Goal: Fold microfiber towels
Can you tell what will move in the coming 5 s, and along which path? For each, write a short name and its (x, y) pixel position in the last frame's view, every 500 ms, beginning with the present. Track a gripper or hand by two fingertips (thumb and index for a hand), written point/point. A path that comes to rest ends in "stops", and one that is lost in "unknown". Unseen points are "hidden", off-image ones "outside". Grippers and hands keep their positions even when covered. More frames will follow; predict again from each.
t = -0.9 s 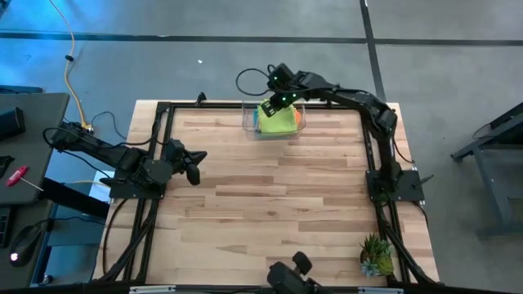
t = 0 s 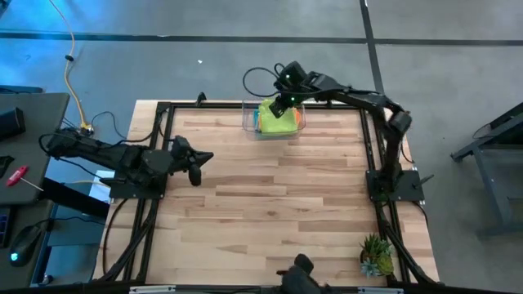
robot's left gripper: (213, 154)/(213, 154) (222, 154)/(222, 154) (221, 150)/(221, 150) (221, 149)/(221, 149) (218, 152)/(218, 152) (208, 149)/(208, 149) (203, 149)/(203, 149) stops
robot's right gripper: (274, 106)/(274, 106) (267, 103)/(267, 103) (301, 124)/(301, 124) (331, 132)/(331, 132) (338, 141)/(338, 141) (334, 144)/(334, 144) stops

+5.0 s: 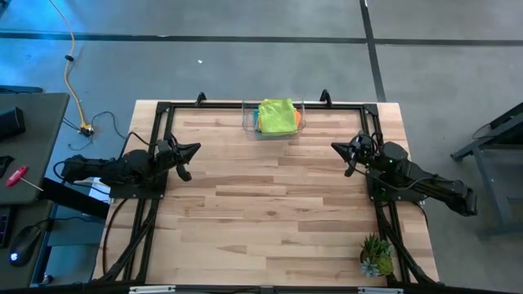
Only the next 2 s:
human hand: outside outside (2, 265)/(12, 258) (0, 257)/(10, 242) (0, 252)/(15, 237)

